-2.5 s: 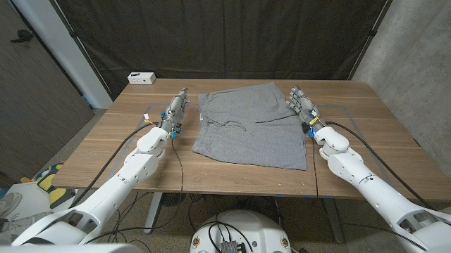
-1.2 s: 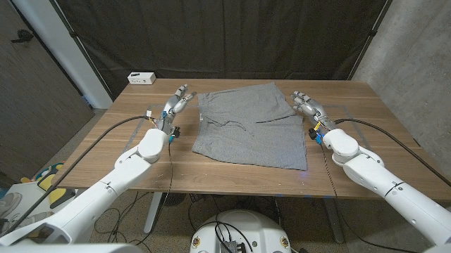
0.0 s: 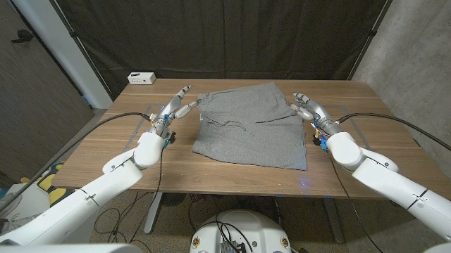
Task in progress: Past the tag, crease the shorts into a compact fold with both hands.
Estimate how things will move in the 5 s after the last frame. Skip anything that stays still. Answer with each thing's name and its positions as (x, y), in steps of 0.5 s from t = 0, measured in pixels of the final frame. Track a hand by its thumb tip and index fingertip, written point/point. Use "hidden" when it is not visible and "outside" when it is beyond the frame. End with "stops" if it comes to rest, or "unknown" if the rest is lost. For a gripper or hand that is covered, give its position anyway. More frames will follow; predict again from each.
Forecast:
left robot hand: (201, 100)/(190, 86) (202, 105)/(191, 89) (202, 110)/(193, 93) (202, 116)/(194, 98) (201, 122)/(195, 104) (201, 128)/(196, 109) (200, 134)/(197, 115) (198, 139)/(197, 121) (197, 143)/(196, 125) (195, 147)/(196, 128) (195, 150)/(198, 132)
right robot hand: (288, 104)/(294, 93) (287, 109)/(293, 97) (287, 115)/(293, 102) (288, 122)/(293, 107) (289, 128)/(294, 113) (289, 134)/(295, 120) (290, 140)/(297, 126) (291, 149)/(300, 134) (293, 156)/(301, 139) (295, 162)/(300, 144) (297, 169)/(300, 151)

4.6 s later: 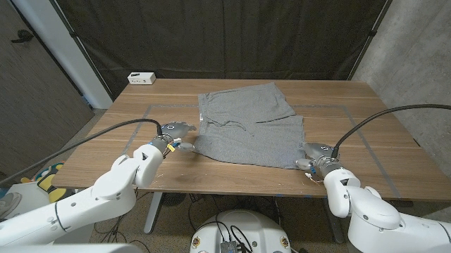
left robot hand: (195, 148)/(196, 129) (195, 151)/(198, 132) (193, 151)/(199, 135) (192, 150)/(198, 137) (191, 148)/(194, 142) (196, 149)/(200, 138) (201, 150)/(206, 133) (204, 152)/(209, 137) (200, 145)/(202, 141) (197, 140)/(200, 136) (197, 138)/(199, 134)
right robot hand: (295, 162)/(300, 145) (297, 170)/(300, 153) (298, 170)/(298, 153) (297, 169)/(296, 153) (297, 166)/(296, 158) (297, 165)/(296, 158) (297, 165)/(297, 158) (297, 164)/(297, 157) (298, 163)/(298, 156) (298, 162)/(299, 155) (300, 160)/(300, 153)

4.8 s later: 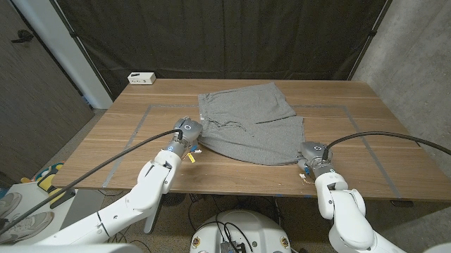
gray shorts: (250, 125) (250, 124) (248, 123) (246, 121) (244, 121) (242, 120) (240, 119) (236, 117) (233, 114) (228, 109) (227, 108)
left robot hand: (197, 138)/(199, 135) (196, 136)/(199, 133) (192, 135)/(195, 131) (188, 133)/(191, 128) (182, 128)/(185, 123) (176, 124)/(178, 119) (171, 119)/(173, 114) (166, 114)/(169, 109) (163, 109)/(166, 104) (160, 102)/(163, 97) (161, 99)/(164, 94)
right robot hand: (299, 162)/(300, 155) (301, 156)/(302, 148) (304, 148)/(304, 141) (305, 142)/(303, 133) (301, 132)/(300, 124) (298, 123)/(296, 115) (295, 114)/(293, 107) (289, 106)/(287, 98) (285, 96)/(282, 88) (279, 86)/(276, 79) (272, 84)/(269, 77)

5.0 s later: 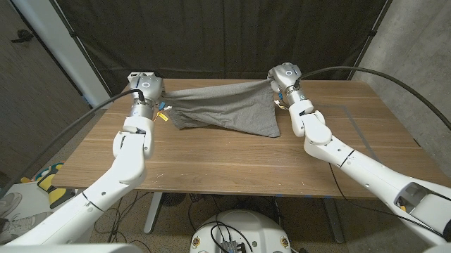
left robot hand: (161, 99)/(164, 94) (165, 97)/(167, 92) (169, 97)/(171, 92) (172, 97)/(174, 92) (175, 98)/(174, 88) (177, 102)/(173, 87) (178, 102)/(174, 86) (179, 101)/(173, 84) (180, 103)/(170, 82) (183, 107)/(171, 86) (187, 112)/(173, 90)
right robot hand: (272, 84)/(269, 77) (269, 82)/(266, 75) (268, 82)/(265, 74) (267, 82)/(264, 74) (267, 84)/(260, 70) (268, 84)/(263, 71) (265, 83)/(262, 74) (260, 84)/(261, 77) (258, 86)/(260, 77) (259, 91)/(261, 82) (257, 99)/(261, 88)

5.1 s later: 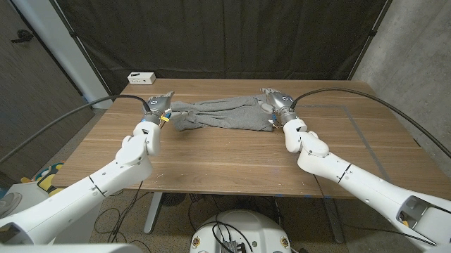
left robot hand: (187, 113)/(173, 91) (189, 117)/(178, 99) (189, 120)/(181, 103) (191, 122)/(184, 107) (192, 125)/(186, 111) (193, 127)/(187, 114) (190, 124)/(187, 116) (187, 120)/(188, 114) (189, 117)/(191, 112) (192, 115)/(195, 109) (196, 110)/(200, 105)
right robot hand: (257, 100)/(261, 89) (256, 107)/(260, 95) (256, 111)/(260, 99) (256, 114)/(260, 103) (255, 116)/(259, 108) (254, 119)/(258, 111) (253, 122)/(256, 116) stops

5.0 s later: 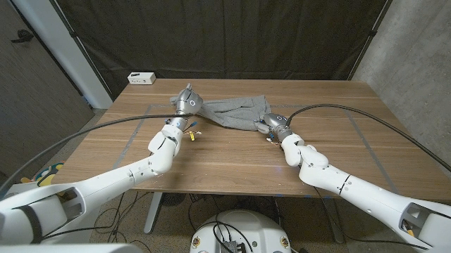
gray shorts: (228, 111) (231, 110) (235, 108) (237, 108) (240, 108) (243, 108) (245, 108) (247, 110) (249, 113) stops
left robot hand: (196, 110)/(200, 105) (199, 105)/(204, 99) (205, 98)/(210, 93) (214, 96)/(219, 90) (222, 95)/(227, 89) (231, 96)/(236, 89) (240, 96)/(245, 91) (249, 99)/(254, 93) (254, 105)/(261, 98) (259, 109)/(266, 102) (263, 114)/(271, 106)

